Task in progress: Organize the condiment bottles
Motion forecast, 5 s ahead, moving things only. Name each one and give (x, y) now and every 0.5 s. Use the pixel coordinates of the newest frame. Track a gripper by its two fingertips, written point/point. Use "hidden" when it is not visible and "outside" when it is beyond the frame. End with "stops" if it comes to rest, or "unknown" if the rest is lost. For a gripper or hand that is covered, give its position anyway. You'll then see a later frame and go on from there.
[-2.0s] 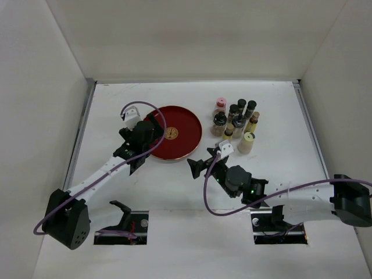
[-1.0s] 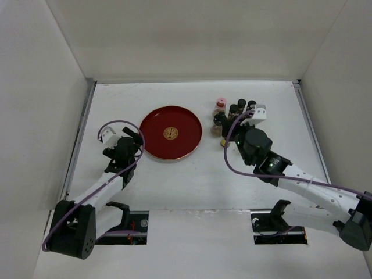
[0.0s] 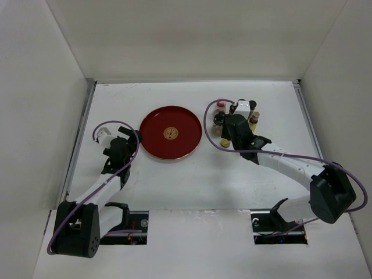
yellow-label bottle: (228, 134) (225, 133) (179, 118) (155, 113) stops
black-lidded jar of brown spice: (219, 124) (219, 124) (219, 124) (219, 124) (219, 124) (219, 124) hidden (219, 124) (218, 123) (201, 112) (176, 106)
robot's right gripper: (225, 127)/(235, 127) (226, 125)/(232, 125) (178, 108)/(185, 107) (153, 106)/(159, 104) (151, 108)/(157, 106) (145, 109)/(157, 105) (179, 99)/(184, 98) (214, 108)/(226, 107) (218, 112)/(223, 112) (201, 97)/(207, 97) (173, 96)/(178, 95)

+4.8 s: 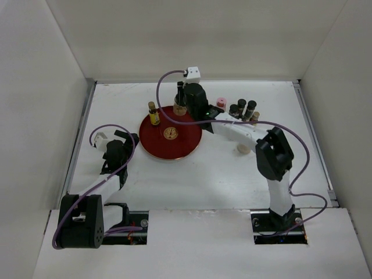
black-lidded jar of brown spice: (180, 103) (170, 110) stops
black-lidded jar of white powder: hidden (238, 126) (238, 126) (238, 126) (238, 126) (237, 125) (215, 121) (173, 118) (160, 128) (151, 135) (151, 135)
robot's right gripper: (179, 91)/(184, 91) (168, 99)/(173, 98) (164, 104)/(177, 102) (217, 95)/(220, 95) (235, 111)/(245, 113) (238, 113)/(241, 113) (221, 113)/(225, 113) (170, 106)/(173, 105) (150, 119)/(153, 118) (142, 129)/(154, 124) (199, 110)/(201, 110)

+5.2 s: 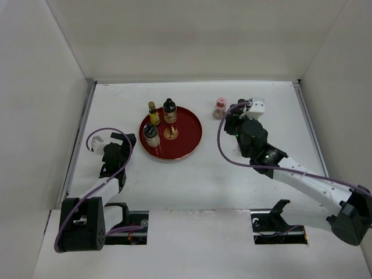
cream-capped shaker: (246, 143) (246, 143) (246, 143) (234, 136) (175, 126) (172, 127) (168, 128) stops
robot's right gripper: (226, 114)/(233, 114) (243, 131)/(259, 134) (243, 133)/(254, 136) (233, 124)/(244, 126) (174, 118)/(184, 116) (163, 120)/(173, 118) (160, 121)/(175, 117) (193, 96)/(199, 96) (217, 93)/(230, 95) (217, 97)/(229, 98) (215, 101)/(225, 101)

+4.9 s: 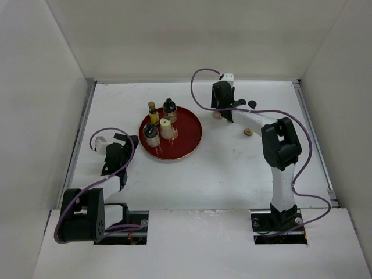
pink-capped shaker: (219, 108) (201, 103) (193, 110) (185, 116) stops
yellow-label bottle: (252, 124) (252, 124) (252, 124) (252, 124) (252, 124) (252, 124) (251, 123) (251, 124) (199, 133) (174, 141) (169, 145)
robot's right gripper: (216, 101)/(225, 101) (198, 97)/(208, 96) (183, 110)/(192, 109) (180, 112)/(195, 110) (240, 90)/(245, 92) (251, 109)/(265, 114) (250, 112)/(259, 114) (251, 113)/(258, 115) (192, 120)/(198, 119) (165, 136)/(171, 133) (158, 138)/(172, 132)

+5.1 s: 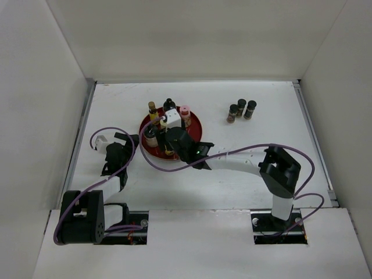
small black-capped spice jar: (232, 113) hidden hidden (232, 113) (217, 117) (199, 122) (183, 126) (182, 126) stops
robot's right gripper: (159, 138)/(173, 131) (211, 100)/(217, 100) (226, 104)/(240, 106) (229, 103)/(241, 105) (230, 107)/(238, 108) (215, 108)/(224, 109) (180, 120)/(189, 119) (175, 122)/(186, 120) (175, 122)/(190, 120) (231, 99)/(235, 99) (249, 98)/(260, 102)

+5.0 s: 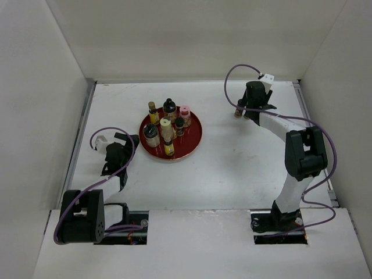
small black-capped spice jar: (250, 110) (250, 110) (250, 110) (253, 110) (220, 106) (196, 126) (180, 140) stops
robot's right gripper: (249, 98)/(260, 102) (250, 98)/(260, 101) (249, 103)/(257, 105) (254, 103)/(262, 106) (218, 100)/(228, 101) (176, 130)/(185, 127) (174, 135)/(183, 133) (174, 137)/(184, 134) (175, 136)/(189, 132) (221, 109)/(229, 110) (237, 100)/(251, 103)

